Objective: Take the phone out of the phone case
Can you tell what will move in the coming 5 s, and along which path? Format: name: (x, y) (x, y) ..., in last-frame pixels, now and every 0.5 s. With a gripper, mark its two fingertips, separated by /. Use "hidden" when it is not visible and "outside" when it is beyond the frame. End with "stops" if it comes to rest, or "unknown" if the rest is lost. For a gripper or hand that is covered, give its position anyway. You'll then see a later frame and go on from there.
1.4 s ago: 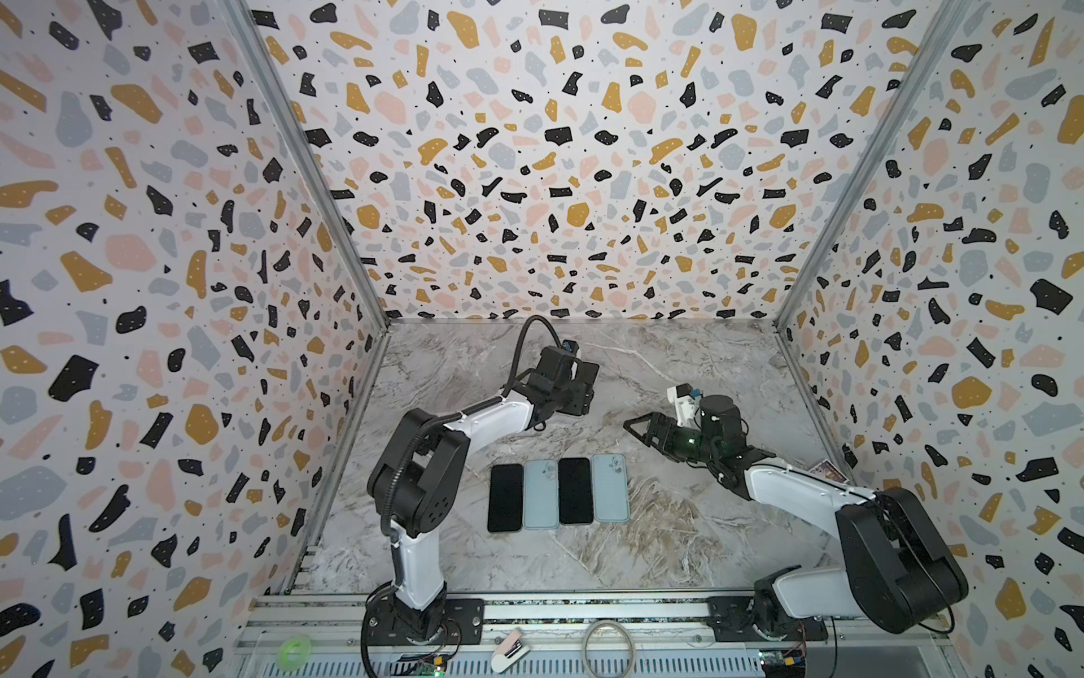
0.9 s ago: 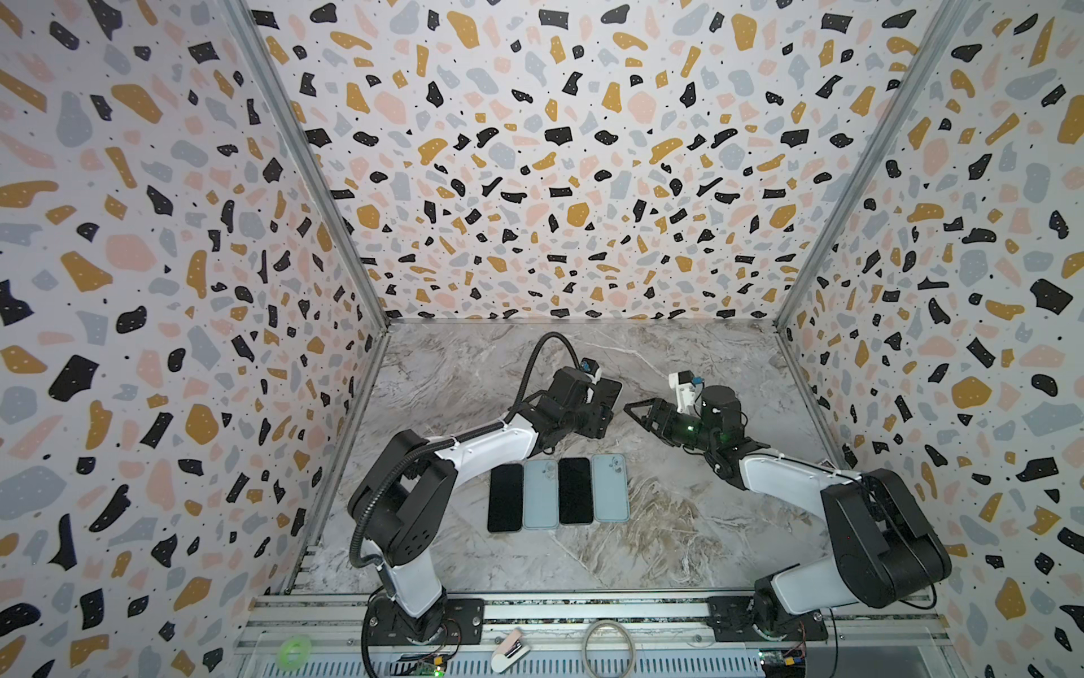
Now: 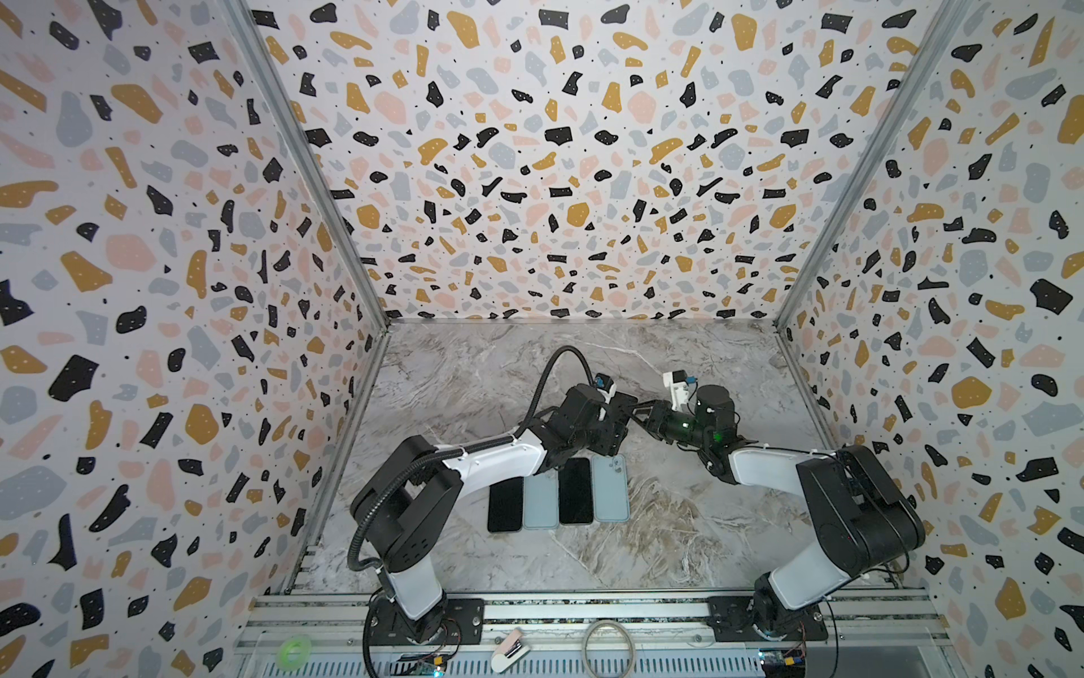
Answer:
black phone in pale case: (618, 420) (620, 422) (622, 423) (624, 423) (627, 417) (628, 415) (626, 414) (625, 415) (621, 395) (615, 361) (628, 383)
left gripper: (613, 414)/(610, 422) (616, 409)/(611, 418) (618, 404)/(612, 415) (620, 400)/(614, 411) (622, 397)/(616, 408) (622, 395)/(616, 404) (622, 398)/(615, 406) (621, 401)/(614, 408) (614, 383)/(609, 391) (605, 351)/(603, 361) (616, 375)/(615, 386)
right gripper: (628, 405)/(628, 414) (633, 406)/(633, 413) (637, 406)/(637, 412) (641, 406)/(641, 411) (644, 400)/(645, 406) (644, 396)/(646, 402) (641, 395)/(643, 402) (639, 395)/(641, 402) (647, 401)/(647, 409) (661, 412)/(657, 422) (654, 427)/(642, 449)

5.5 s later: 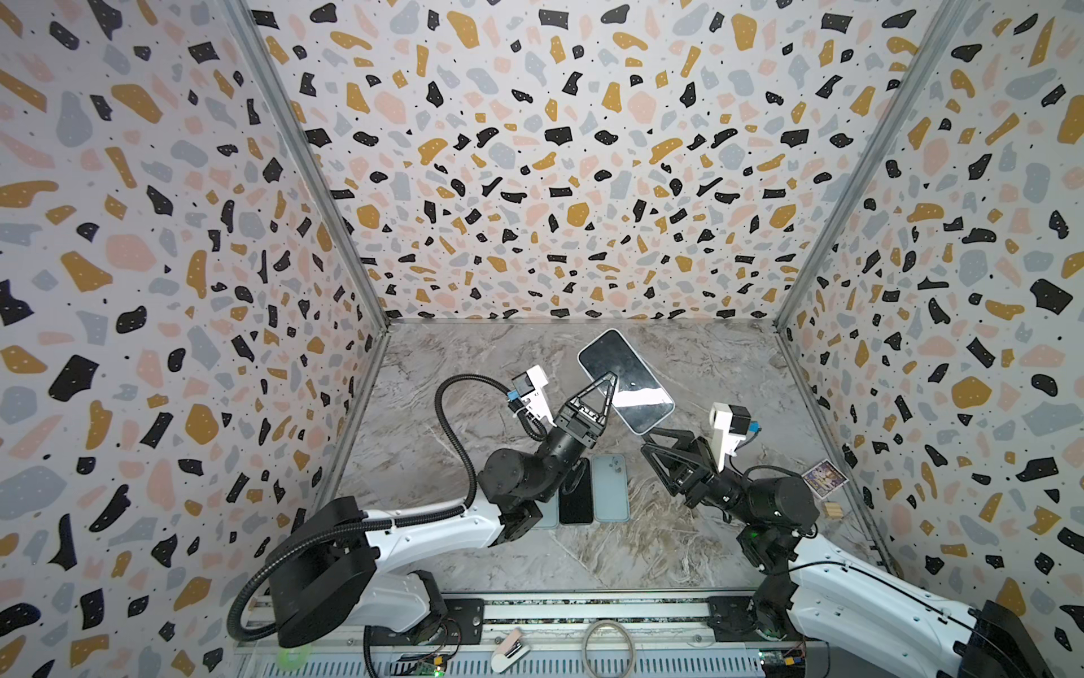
black phone in pale case: (627, 381) (628, 383) (628, 385) (629, 384) (631, 382) (634, 379) (639, 377) (640, 378) (644, 381) (647, 395) (650, 395)
left gripper: (615, 375)/(613, 386) (617, 377)/(615, 388) (618, 378)/(616, 390) (618, 377)/(617, 389) (617, 374)/(618, 387) (619, 369)/(621, 382) (622, 365)/(624, 378) (627, 366)/(628, 378) (632, 371)/(632, 383) (639, 381)/(635, 393) (642, 382)/(638, 393)
right gripper: (650, 429)/(642, 447) (647, 431)/(635, 443) (645, 433)/(635, 441) (646, 433)/(636, 439) (647, 429)/(637, 436) (650, 425)/(638, 433) (652, 424)/(642, 431) (654, 424)/(642, 431) (666, 424)/(644, 434) (679, 434)/(664, 453) (687, 431)/(680, 450)

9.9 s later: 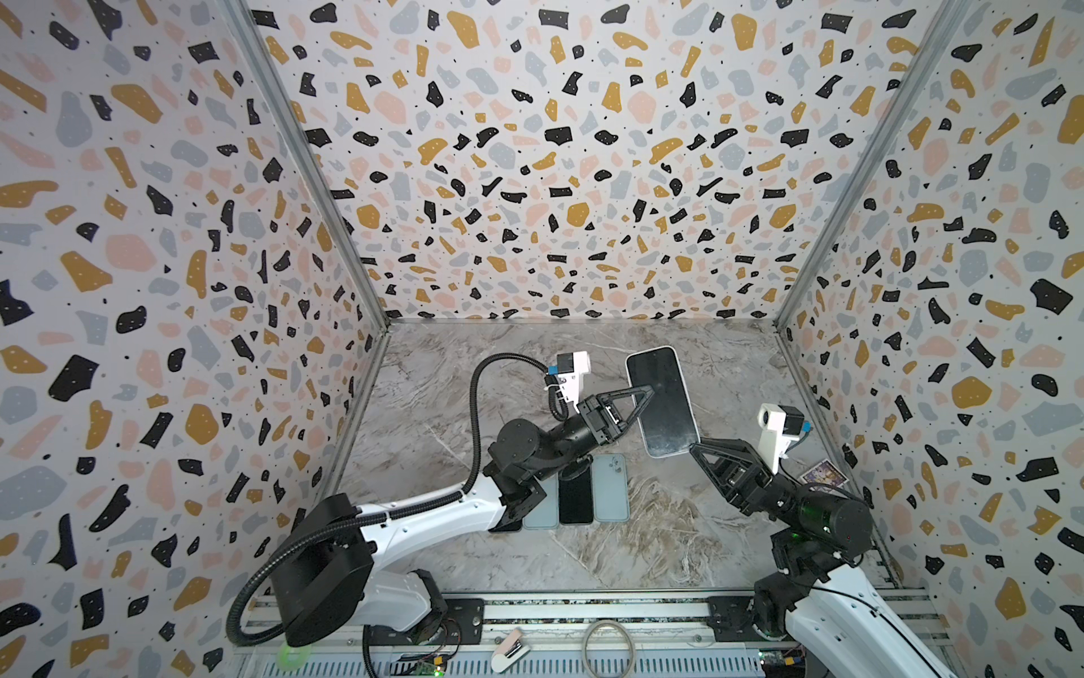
right gripper: (700, 439)/(689, 447) (698, 438)/(689, 446) (698, 437)/(689, 446) (698, 437)/(689, 446) (700, 439)/(691, 448) (702, 436)/(694, 449) (697, 425)/(688, 447) (683, 433)/(682, 454) (667, 446)/(674, 461) (667, 444)/(669, 453) (676, 442)/(674, 453)

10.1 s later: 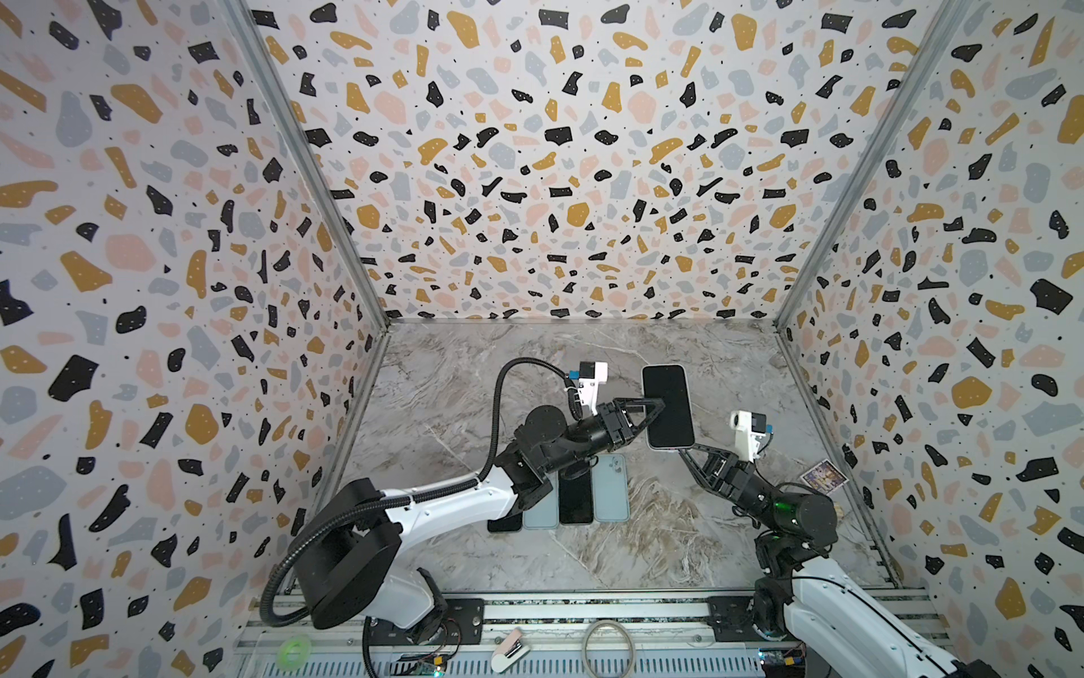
left gripper: (664, 402)/(659, 410) (662, 410)/(654, 419) (658, 421)/(646, 433) (658, 428)/(643, 442) (670, 423)/(659, 435) (666, 408)/(661, 424) (670, 406)/(665, 424) (674, 408)/(668, 425) (678, 420)/(671, 432) stops

